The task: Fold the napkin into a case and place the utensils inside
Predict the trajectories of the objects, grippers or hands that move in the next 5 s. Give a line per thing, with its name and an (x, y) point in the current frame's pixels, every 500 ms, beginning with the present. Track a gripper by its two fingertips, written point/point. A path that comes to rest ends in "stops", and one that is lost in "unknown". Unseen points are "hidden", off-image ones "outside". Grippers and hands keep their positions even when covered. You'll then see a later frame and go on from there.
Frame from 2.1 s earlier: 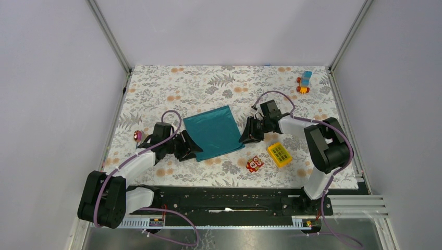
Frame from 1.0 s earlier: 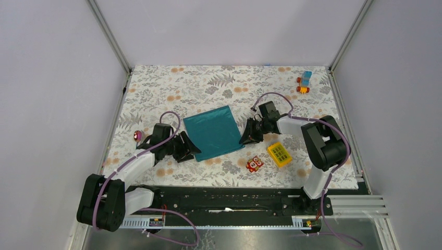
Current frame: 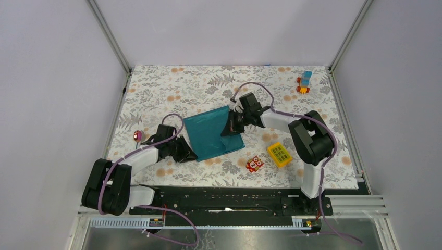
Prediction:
robot's left gripper: (195, 158)/(197, 157) (194, 158)/(197, 156) (193, 161)/(196, 158) (193, 161)/(196, 159) (193, 161)/(196, 159) (191, 163)/(196, 159) (191, 157)/(196, 153) (199, 146)/(200, 146) (196, 155)/(201, 151) (191, 154)/(194, 152) (194, 154)/(196, 154)
robot's right gripper: (222, 135)/(222, 135) (199, 132)/(199, 132) (191, 123)/(191, 123) (187, 119)/(187, 119) (186, 118)/(186, 118) (183, 117)/(186, 118) (189, 108)/(197, 110) (209, 112)/(211, 113) (213, 113)/(215, 114) (214, 118)/(216, 119) (212, 133)/(214, 134)

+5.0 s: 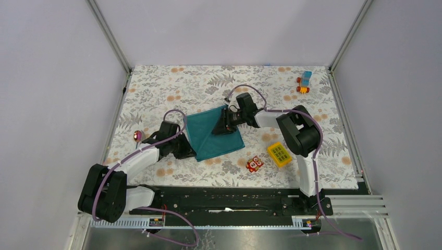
robot's left gripper: (195, 154)/(196, 154) (194, 156)/(197, 154) (196, 156)/(196, 155) (198, 160)/(198, 160) (195, 159)/(198, 158) (200, 152)/(201, 152) (200, 157)/(201, 157) (198, 142)/(206, 138) (178, 127)/(190, 118) (180, 137)/(192, 128) (177, 137)/(189, 129)
robot's right gripper: (212, 133)/(214, 134) (212, 135)/(215, 136) (212, 136)/(214, 137) (211, 137)/(213, 138) (209, 138)/(212, 139) (202, 123)/(209, 127) (212, 107)/(218, 114) (214, 103)/(223, 109) (212, 141)/(220, 140) (229, 143)/(231, 143) (235, 138)/(243, 136)

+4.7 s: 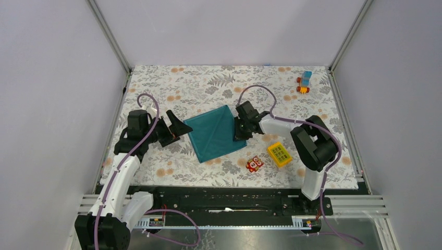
robot's left gripper: (180, 137)/(192, 129) (169, 133)/(182, 123) (182, 132)/(188, 127) (185, 128)/(190, 124) (185, 125)/(188, 123) (185, 124)/(188, 122) (186, 124)/(189, 122) (186, 124)/(189, 122) (185, 124)/(189, 122) (175, 126)/(186, 118) (186, 147)/(194, 135)
robot's right gripper: (235, 140)/(236, 140) (216, 145)/(227, 141) (210, 151)/(220, 147) (204, 150)/(214, 146) (198, 153)/(209, 147) (198, 160)/(204, 156) (197, 157)/(204, 151) (198, 158)/(202, 154) (198, 156)/(200, 155) (200, 153)/(200, 153) (201, 149)/(201, 149)

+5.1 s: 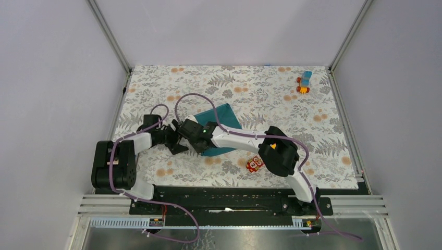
robot's left gripper: (188, 148)/(195, 136) (194, 142)/(196, 135) (193, 134)/(193, 132) stops
robot's right gripper: (201, 148)/(201, 148) (200, 147)/(200, 147) (200, 148)/(200, 148) (195, 152)/(203, 145) (191, 149)/(200, 141) (196, 147)/(201, 142) (199, 149)/(200, 148) (199, 151)/(203, 148) (192, 150)/(196, 145) stops

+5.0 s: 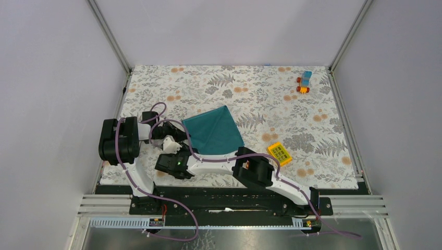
teal napkin: (214, 132) (214, 132) (213, 132) (212, 133) (197, 135) (173, 138) (158, 142) (191, 141) (198, 139) stops
robot's left gripper: (191, 136)/(191, 136) (190, 136)/(190, 136) (186, 137)/(190, 125) (186, 135)/(188, 126) (185, 130)/(186, 126) (175, 124)/(175, 124) (163, 97)/(163, 97) (208, 116)/(208, 116) (216, 108)/(226, 106) (204, 129)/(215, 126) (221, 152)/(228, 152)
robot's right gripper: (193, 153)/(196, 149) (196, 152)/(196, 152) (199, 152)/(199, 152) (198, 149)/(198, 149) (197, 146)/(197, 146) (189, 153)/(189, 153) (169, 140)/(169, 140) (212, 148)/(212, 148) (223, 153)/(230, 153) (223, 132)/(230, 133) (225, 132)/(227, 133)

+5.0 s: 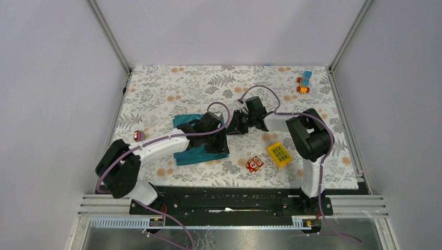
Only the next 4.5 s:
robot's left gripper: (221, 152)/(228, 152) (221, 150)/(227, 151) (221, 153)/(225, 153) (224, 155)/(225, 155) (225, 156)/(231, 157) (198, 124)/(211, 120) (173, 118)/(178, 115) stops
robot's right gripper: (225, 133)/(227, 133) (229, 148)/(232, 150) (226, 152)/(228, 153) (226, 154)/(226, 154) (228, 153)/(228, 153) (220, 129)/(226, 130) (219, 120)/(224, 121) (219, 119)/(222, 120) (219, 117)/(223, 118) (219, 116)/(221, 116)

